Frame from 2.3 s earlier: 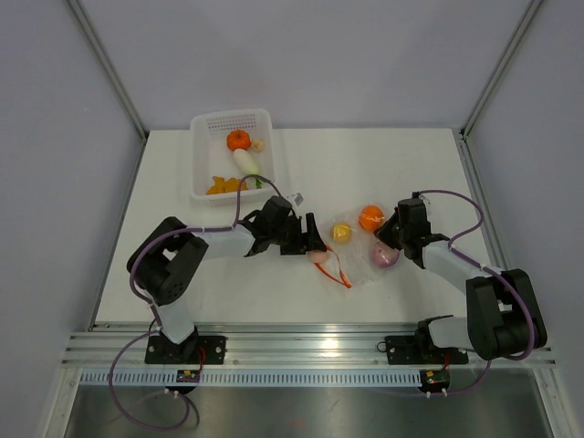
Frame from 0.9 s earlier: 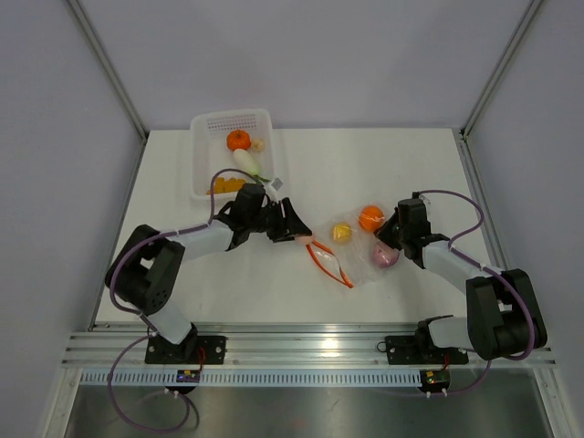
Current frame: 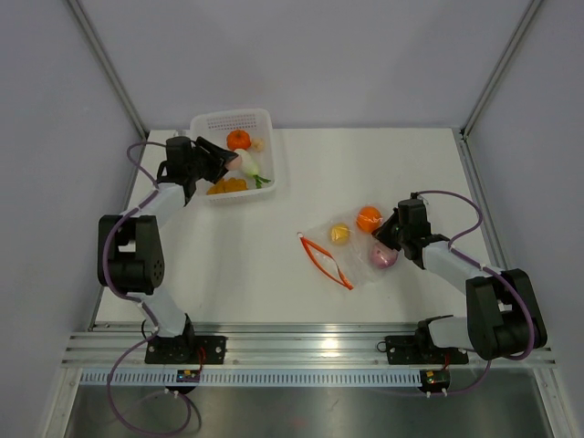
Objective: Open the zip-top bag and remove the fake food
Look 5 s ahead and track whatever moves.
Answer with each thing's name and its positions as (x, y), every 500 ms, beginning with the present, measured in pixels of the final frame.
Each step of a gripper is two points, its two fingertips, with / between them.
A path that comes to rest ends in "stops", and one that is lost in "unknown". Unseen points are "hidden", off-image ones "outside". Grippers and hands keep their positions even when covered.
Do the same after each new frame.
pale pink egg: (234, 162) (258, 185) hidden (255, 185) stops
orange fruit: (369, 219) (369, 219) (367, 219) (365, 219) (361, 219) (359, 221) (359, 227) (359, 227) (360, 226) (362, 225) (368, 223)
purple onion: (383, 255) (383, 255) (382, 255) (380, 254) (379, 255) (378, 256) (373, 259) (363, 261) (360, 261) (359, 260) (367, 256)
robot's left gripper: (229, 166)/(235, 154) (225, 173)/(236, 154) (274, 208)/(288, 198) (290, 251)/(294, 250) (312, 264)/(315, 263) (324, 267)/(326, 266) (328, 259)/(329, 259) (315, 242)/(329, 240) (320, 233)/(336, 231) stops
robot's right gripper: (374, 233)/(374, 233) (374, 233)/(374, 233) (373, 232)/(373, 232) (371, 231)/(371, 231) (372, 231)/(372, 231) (373, 231)/(373, 231) (374, 234)/(374, 234) (365, 234)/(365, 234) (358, 237)/(358, 237) (353, 232)/(364, 236) (359, 216)/(380, 224)

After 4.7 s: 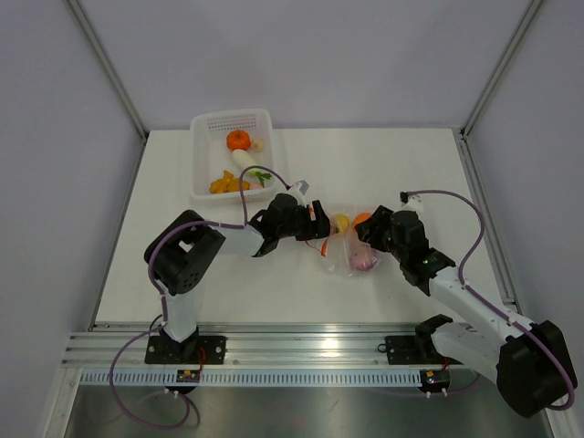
yellow lemon: (339, 224) (342, 222) (343, 222) (342, 221) (339, 221) (337, 219) (335, 220) (332, 225) (328, 230) stops
purple onion: (364, 258) (370, 255) (370, 255) (370, 255) (369, 255) (370, 254) (372, 251) stops
robot's right gripper: (357, 226)/(370, 231) (364, 214)/(387, 223) (354, 210)/(379, 218) (355, 215)/(365, 218) (352, 219)/(356, 221) (354, 216)/(356, 217) (354, 208)/(354, 208) (342, 201)/(347, 203) (328, 212)/(331, 213) (324, 217)/(326, 218) (328, 214)/(329, 214)

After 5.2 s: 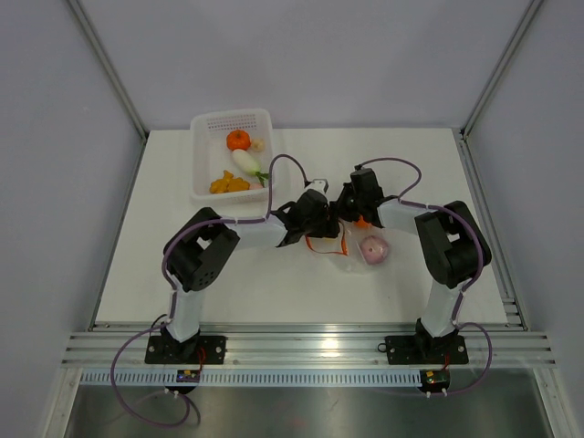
yellow lemon: (326, 232) (326, 232) (322, 233) (309, 226) (273, 197) (237, 170) (225, 167) hidden hidden hidden hidden
orange fruit: (362, 217) (363, 217) (372, 219) (374, 219) (375, 220) (375, 220) (375, 220) (375, 219) (375, 219) (375, 218) (378, 214)
robot's left gripper: (318, 228)/(337, 229) (319, 228)/(337, 230) (320, 233)/(338, 235) (304, 224)/(323, 227) (270, 203)/(288, 199) (219, 161)/(234, 149) (213, 169)/(231, 157) (219, 176)/(242, 161) (261, 207)/(286, 200) (272, 216)/(295, 211) (274, 216)/(297, 211)
robot's right gripper: (329, 213)/(329, 214) (332, 214)/(332, 214) (348, 210)/(348, 210) (351, 213)/(351, 213) (351, 213)/(351, 213) (350, 213)/(350, 213) (349, 212)/(349, 212) (347, 210)/(350, 212) (352, 204)/(368, 212) (371, 212)/(390, 222) (383, 216)/(392, 222)

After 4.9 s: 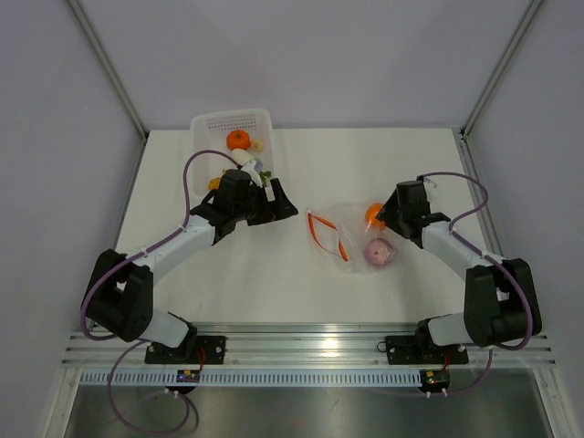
orange fruit: (377, 215) (373, 215) (346, 227) (338, 230) (340, 230) (342, 230) (342, 230) (342, 230) (341, 230) (340, 233) (341, 236)
purple onion: (379, 252) (380, 246) (372, 239) (372, 242) (374, 245) (375, 247) (375, 247) (375, 246) (374, 242) (373, 239) (373, 236)
robot's left gripper: (274, 216)/(297, 211) (276, 219)/(298, 213) (277, 220)/(299, 215) (284, 231)/(305, 227) (299, 253)/(317, 252) (304, 253)/(320, 252) (317, 252)/(328, 253) (318, 248)/(330, 251) (323, 250)/(335, 253) (320, 239)/(340, 245) (321, 236)/(343, 244)
robot's right gripper: (380, 215)/(394, 225) (387, 217)/(387, 217) (379, 205)/(379, 205) (379, 219)/(379, 219) (378, 211)/(396, 221) (370, 213)/(384, 218) (354, 222)/(370, 227) (349, 216)/(364, 220) (343, 216)/(358, 221) (340, 218)/(355, 222) (336, 220)/(351, 224)

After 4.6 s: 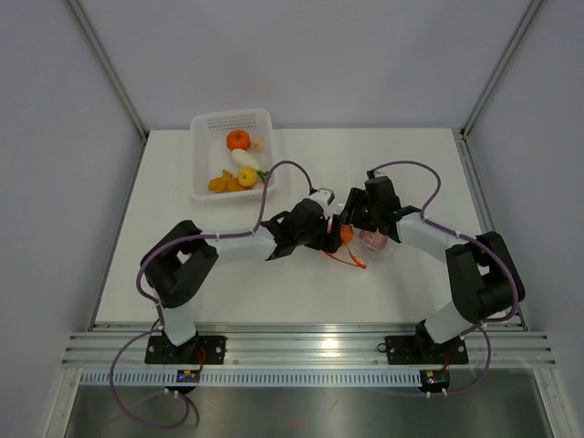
orange fruit: (341, 235) (341, 237) (338, 240) (334, 244) (329, 245) (326, 246) (326, 247) (326, 247) hidden (326, 247) (327, 248)
purple onion: (373, 237) (372, 236) (371, 235) (369, 234) (366, 234) (362, 234) stops
robot's left gripper: (321, 236)/(341, 242) (321, 236)/(344, 245) (321, 232)/(345, 242) (323, 236)/(348, 248) (317, 231)/(343, 243) (310, 217)/(338, 227) (318, 243)/(344, 255) (308, 252)/(336, 260) (310, 248)/(339, 255) (308, 241)/(337, 247) (315, 242)/(344, 249)
robot's right gripper: (339, 219)/(354, 223) (335, 221)/(350, 225) (336, 224)/(344, 226) (334, 226)/(340, 228) (333, 229)/(336, 229) stops

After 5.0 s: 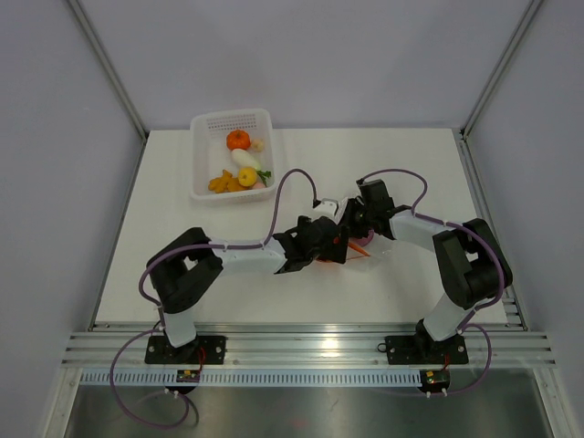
clear zip-top bag with orange zipper: (350, 235) (354, 235) (357, 235) (359, 236) (359, 237) (361, 238) (360, 239) (359, 240) (363, 237) (365, 234) (344, 232)
orange fruit: (328, 248) (329, 248) (320, 239) (289, 209) (259, 159) (235, 165) hidden hidden hidden hidden hidden
purple onion: (360, 234) (365, 232) (370, 232) (378, 234) (379, 236) (381, 236) (379, 236) (379, 236) (382, 233) (384, 231) (357, 229)
robot's left gripper: (316, 242)/(344, 249) (320, 245)/(343, 251) (322, 240)/(345, 245) (281, 213)/(303, 209) (247, 151)/(269, 140) (223, 169)/(243, 157) (221, 176)/(245, 162) (250, 205)/(275, 195) (252, 216)/(276, 207) (251, 214)/(275, 206) (244, 213)/(267, 204)
robot's right gripper: (334, 232)/(336, 233) (335, 233)/(336, 233) (348, 227)/(348, 227) (354, 229)/(354, 229) (356, 231)/(356, 231) (356, 227)/(356, 227) (353, 223)/(359, 227) (336, 222)/(356, 224) (327, 243)/(347, 234) (341, 236)/(348, 232) (335, 228)/(335, 228)

